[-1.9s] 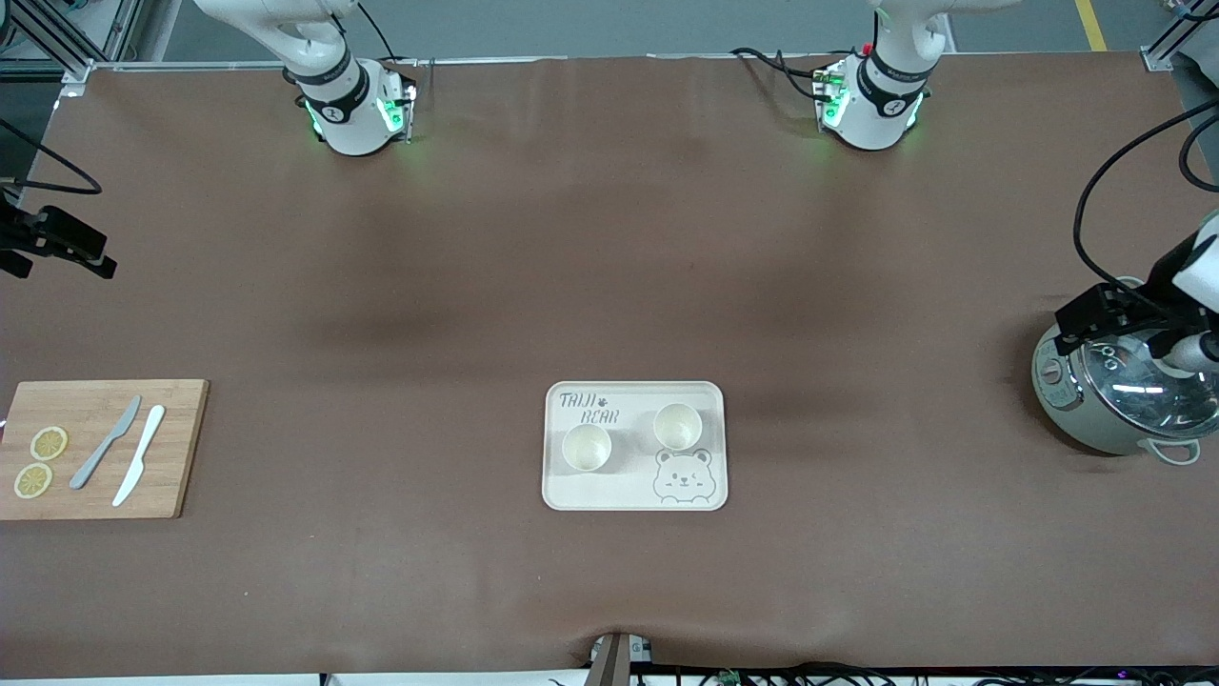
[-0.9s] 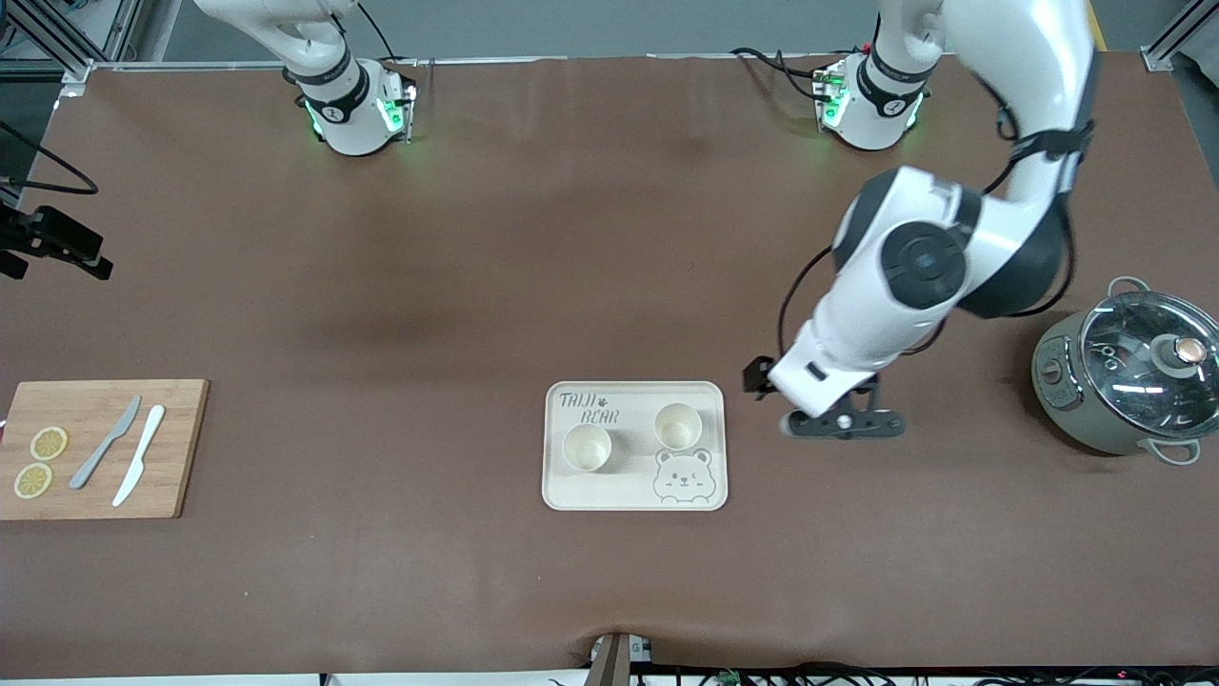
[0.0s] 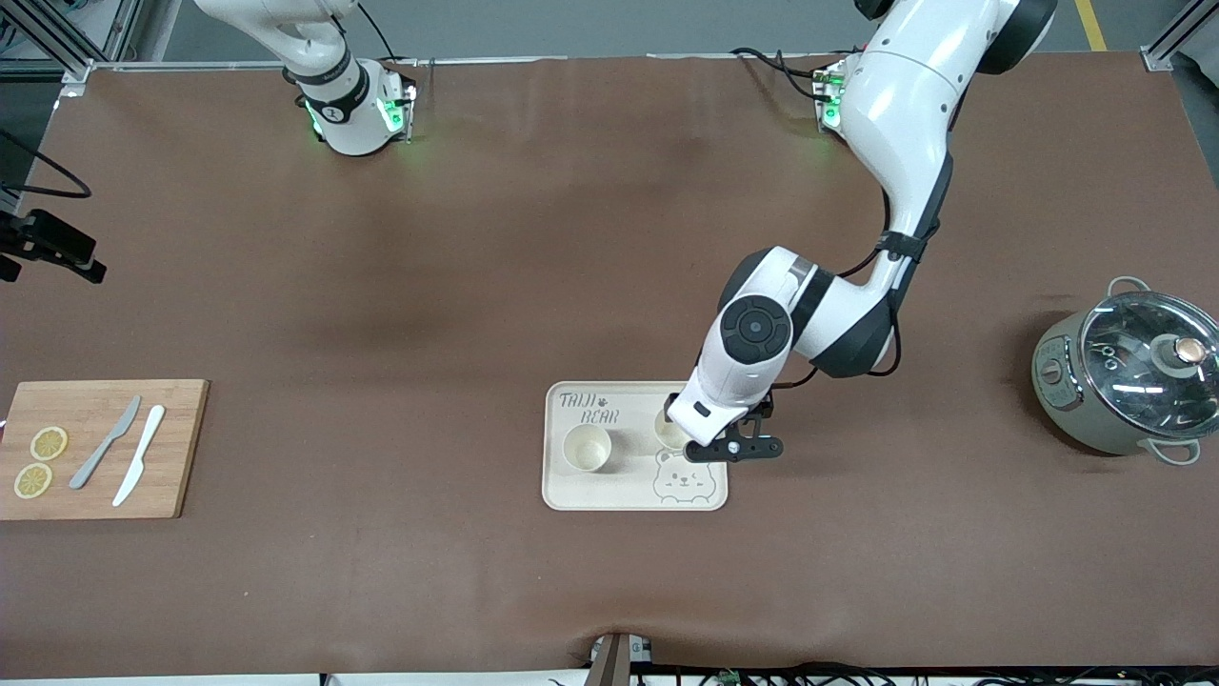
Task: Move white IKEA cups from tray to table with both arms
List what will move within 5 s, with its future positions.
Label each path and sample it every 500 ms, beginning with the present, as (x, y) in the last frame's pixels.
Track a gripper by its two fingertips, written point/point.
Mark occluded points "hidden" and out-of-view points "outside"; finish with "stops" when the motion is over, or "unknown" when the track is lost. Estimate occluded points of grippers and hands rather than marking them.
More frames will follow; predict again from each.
white cup: (678, 427) (678, 427) (678, 427) (678, 427) (679, 431) (680, 437) (682, 443) (708, 426) (767, 394) (809, 376) (832, 371)
robot's left gripper: (683, 419)/(739, 417) (675, 429)/(729, 427) (670, 431)/(723, 429) (672, 431)/(725, 429) (672, 437)/(710, 433) (687, 438)/(689, 437) (695, 449)/(697, 449) (726, 432)/(729, 432) (786, 397)/(789, 397) (833, 382)/(836, 382) (865, 378)/(867, 378)
robot's right gripper: (20, 275)/(99, 276) (15, 274)/(94, 276) (93, 309)/(165, 308) (303, 384)/(366, 392) (451, 413)/(508, 423) (496, 425)/(549, 433) (521, 429)/(573, 435) (527, 434)/(578, 441) (533, 439)/(584, 446) (535, 445)/(585, 452) (537, 448)/(585, 455)

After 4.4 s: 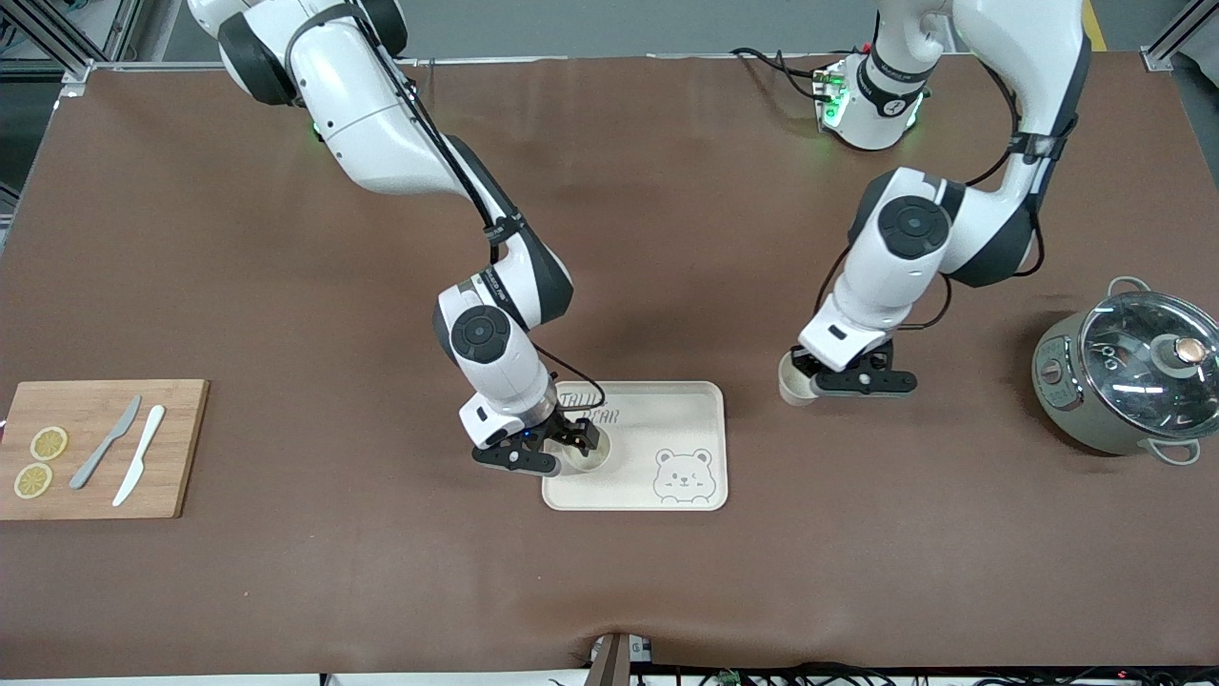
white cup: (587, 448) (585, 449) (583, 450) (576, 450) (517, 449) (372, 431) (290, 414) (290, 424) (294, 432) (304, 440) (311, 443)
white cup: (804, 377) (827, 372) (850, 367) (852, 366) (849, 367) stops
robot's left gripper: (819, 384)/(821, 384) (859, 378)/(861, 379) (871, 376)/(873, 376) (863, 371)/(865, 371) (862, 372)/(864, 373) (859, 375)/(861, 375) (856, 377)/(858, 377) (847, 383)/(870, 383) (853, 370)/(905, 369) (864, 362)/(918, 360) (897, 364)/(958, 361)
robot's right gripper: (534, 444)/(584, 451) (536, 447)/(585, 454) (552, 453)/(574, 456) (564, 455)/(566, 455) (526, 452)/(529, 452) (342, 433)/(345, 432) (244, 422)/(247, 421) (265, 430)/(268, 430) (275, 442)/(277, 441) (285, 447)/(287, 447) (293, 450)/(295, 450)

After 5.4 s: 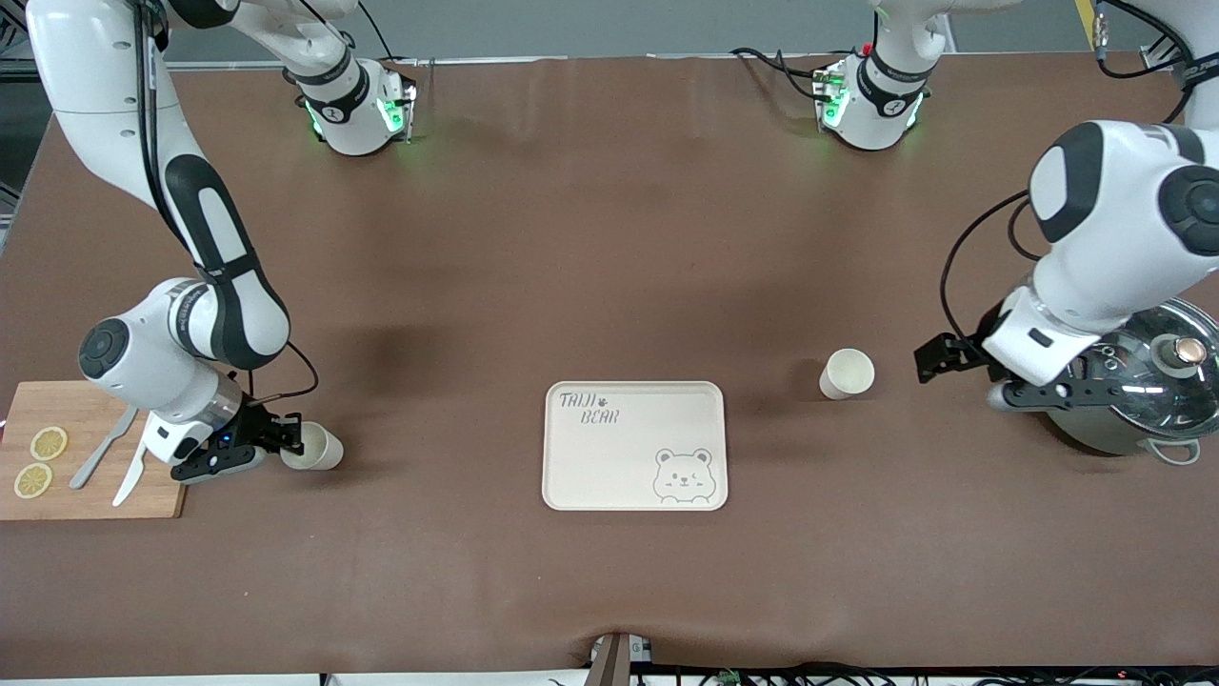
robot's left gripper: (923, 377)/(988, 376) (983, 368)/(1053, 364) (996, 317)/(1072, 315) (987, 304)/(1065, 308) (987, 304)/(1066, 310) (993, 305)/(1071, 311) (999, 309)/(1077, 315) (1018, 308)/(1096, 314) (1021, 310)/(1103, 317) stops
robot's right gripper: (288, 452)/(299, 450) (257, 466)/(301, 452) (167, 430)/(224, 417) (68, 316)/(143, 309) (59, 296)/(133, 293) outside/(67, 286) stops

